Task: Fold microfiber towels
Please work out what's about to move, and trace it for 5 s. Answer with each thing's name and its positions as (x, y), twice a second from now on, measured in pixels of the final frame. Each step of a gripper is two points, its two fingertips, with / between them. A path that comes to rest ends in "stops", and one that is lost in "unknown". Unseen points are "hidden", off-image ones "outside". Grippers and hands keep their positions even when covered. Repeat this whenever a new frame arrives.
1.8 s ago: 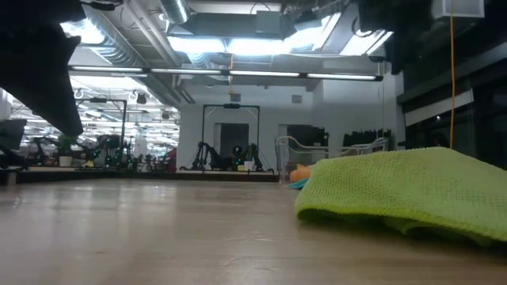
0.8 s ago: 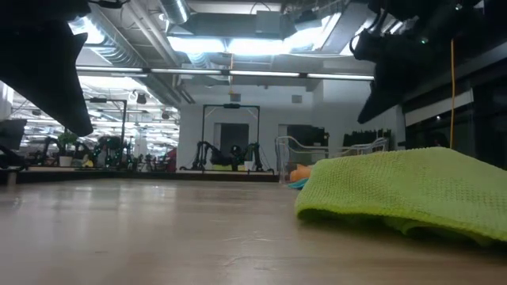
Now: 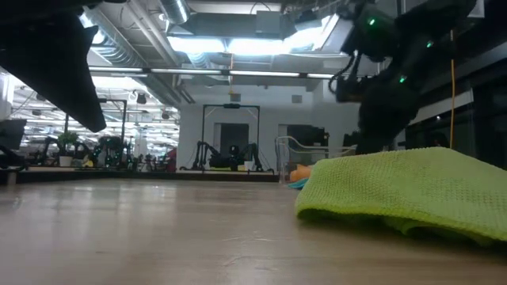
teal microfiber towel: (353, 178) (351, 178) (352, 165) (365, 102) (348, 58) (288, 43) (212, 33) (231, 42) (247, 50) (254, 57) (279, 55)
orange microfiber towel: (364, 173) (364, 173) (363, 173) (355, 175) (350, 176) stops
robot's left gripper: (94, 123)/(100, 129) (95, 123)/(102, 129) (95, 123)/(102, 129) (98, 123)/(104, 129) (97, 123)/(104, 129) (84, 118)/(90, 124) (40, 62)/(42, 65) (121, 68)/(123, 70) (191, 35)/(201, 38) (205, 49)/(218, 56) (191, 64)/(199, 74)
robot's right gripper: (354, 166)/(354, 167) (331, 195)/(333, 194) (321, 193)/(321, 193) (311, 35)/(311, 35) outside outside outside outside outside outside outside

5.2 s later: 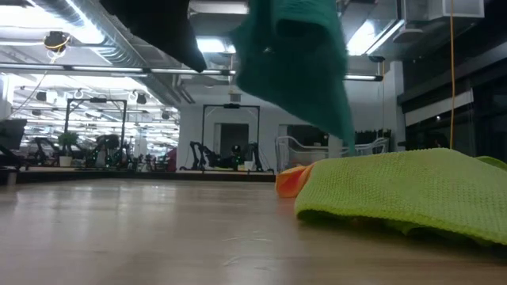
teal microfiber towel: (293, 52) (279, 57) (283, 57) (288, 58) (288, 58) (288, 59) (256, 72) (216, 88) (169, 86) (158, 88) (147, 99)
robot's left gripper: (194, 60)/(202, 68) (189, 70)/(197, 72) (204, 58)/(215, 64) (236, 56)/(249, 58) (239, 61)/(254, 65) (243, 66)/(250, 68) (199, 45)/(199, 45) outside outside (65, 26)/(65, 26) (74, 6)/(74, 6)
robot's right gripper: outside outside outside outside outside outside outside outside outside outside (211, 14)/(211, 14)

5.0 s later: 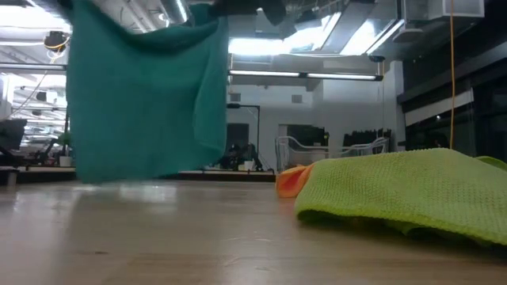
teal microfiber towel: (147, 99) (158, 111) (115, 145) (107, 169) (115, 170) (117, 177) (118, 183) (119, 184) stops
robot's left gripper: (74, 6)/(74, 6) (96, 26)/(96, 26) outside outside (36, 129)/(36, 129) (67, 129)/(65, 134) (70, 131)/(70, 135) (95, 167)/(92, 168) (85, 194)/(82, 200) (87, 188)/(83, 194) (112, 125)/(108, 124)
robot's right gripper: (211, 14)/(211, 14) (220, 40)/(220, 40) (196, 107)/(196, 107) (185, 154)/(185, 153) (202, 143)/(203, 143) (216, 156)/(223, 145) (238, 134)/(249, 126) (202, 125)/(209, 128) (209, 168)/(217, 162) (240, 149)/(251, 142) (235, 137)/(246, 131)

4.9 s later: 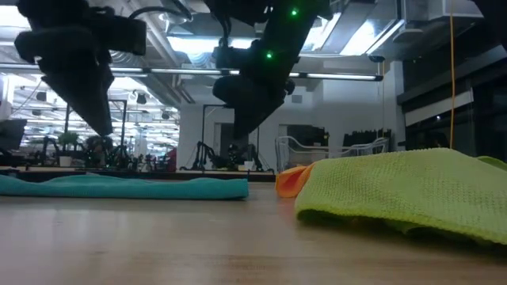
orange microfiber towel: (349, 178) (349, 178) (349, 178) (349, 178) (349, 178) (349, 178) (349, 178) (349, 178) (349, 178) (367, 176) (379, 174)
robot's left gripper: (109, 133)/(106, 134) (132, 77)/(127, 71) (139, 73)/(135, 65) (140, 73)/(135, 64) (140, 73)/(135, 64) (140, 73)/(136, 64) (140, 72)/(136, 64) (146, 70)/(143, 61) (148, 69)/(145, 60) (155, 67)/(154, 58) (158, 66)/(157, 57)
robot's right gripper: (238, 138)/(248, 131) (235, 108)/(240, 106) (311, 60)/(306, 66) (326, 23)/(313, 33) (324, 22)/(311, 30) (315, 19)/(302, 28) (365, 47)/(344, 50) (382, 74)/(370, 69) (322, 112)/(320, 114) (397, 185)/(398, 176) (392, 100)/(382, 113)

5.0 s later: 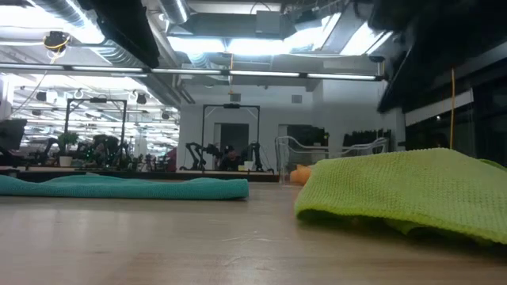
teal microfiber towel: (119, 188) (119, 188) (119, 188) (119, 188) (119, 188) (121, 188) (184, 200) (218, 209) (142, 202) (111, 199) (111, 199)
lime green microfiber towel: (412, 196) (434, 188) (440, 186) stops
robot's left gripper: (158, 66)/(157, 57) (158, 66)/(158, 57) (159, 65)/(158, 56) (169, 68)/(175, 55) (156, 160)/(172, 160) (155, 187)/(171, 191) (195, 195)/(208, 203) (202, 228)/(197, 239) (194, 131)/(190, 128) (194, 94)/(191, 85) (192, 87)/(190, 76)
robot's right gripper: (392, 100)/(382, 113) outside/(504, 224) (481, 174)/(480, 164) (392, 116)/(395, 119) (383, 114)/(388, 116) (386, 115)/(390, 117) (389, 117)/(392, 119) (395, 120)/(397, 122) (394, 119)/(396, 121) (395, 120)/(397, 122) (391, 113)/(390, 119)

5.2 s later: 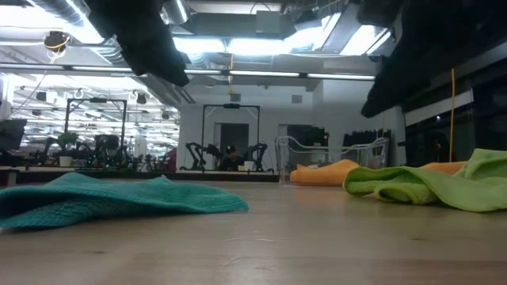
teal microfiber towel: (111, 199) (105, 199) (99, 199) (89, 188) (91, 188) (107, 199) stops
robot's left gripper: (186, 83)/(182, 71) (177, 83)/(173, 69) (172, 85)/(168, 73) (172, 87)/(168, 76) (174, 87)/(170, 76) (169, 86)/(165, 75) (167, 84)/(162, 72) (136, 96)/(125, 83) (83, 226)/(58, 229) (99, 169)/(81, 161) (63, 190)/(37, 189)
robot's right gripper: (373, 101)/(365, 115) (282, 197)/(278, 196) (221, 217)/(220, 214) (160, 174)/(170, 175) (147, 147)/(159, 151) (143, 166)/(156, 168) (184, 150)/(192, 153) (188, 177)/(181, 173) (191, 195)/(185, 188) (201, 202)/(192, 194) (199, 201)/(190, 193)

